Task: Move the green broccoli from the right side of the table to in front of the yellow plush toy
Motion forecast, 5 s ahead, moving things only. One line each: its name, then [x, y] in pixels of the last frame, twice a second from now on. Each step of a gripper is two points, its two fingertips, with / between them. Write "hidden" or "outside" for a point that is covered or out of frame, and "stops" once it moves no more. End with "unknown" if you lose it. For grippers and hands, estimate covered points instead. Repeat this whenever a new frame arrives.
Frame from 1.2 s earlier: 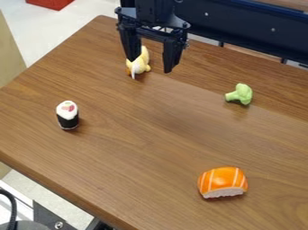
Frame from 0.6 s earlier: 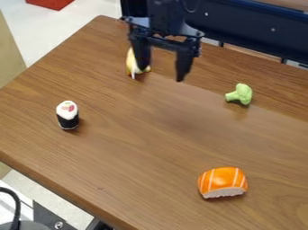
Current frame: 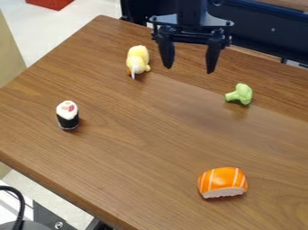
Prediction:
green toy broccoli: [240, 94] [240, 94] [240, 94] [240, 94] [242, 94] [243, 93] [244, 93] [240, 94] [232, 92] [214, 75] [156, 64]
black robot gripper: [168, 68]/[210, 73] [199, 74]/[241, 79] [218, 89]/[257, 94] [230, 102]/[268, 108] [230, 100]/[267, 106] [227, 99]/[261, 106] [224, 98]/[255, 106] [222, 101]/[252, 106] [214, 99]/[245, 104] [195, 81]/[228, 88] [140, 71]/[170, 79]

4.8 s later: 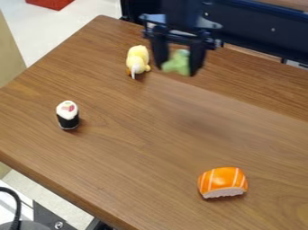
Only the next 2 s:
green toy broccoli: [178, 63] [145, 73] [137, 89] [146, 101] [151, 106]
black robot gripper: [161, 69]/[192, 76] [130, 79]/[158, 87] [122, 92]/[148, 102] [130, 104]/[158, 114] [134, 109]/[165, 120]

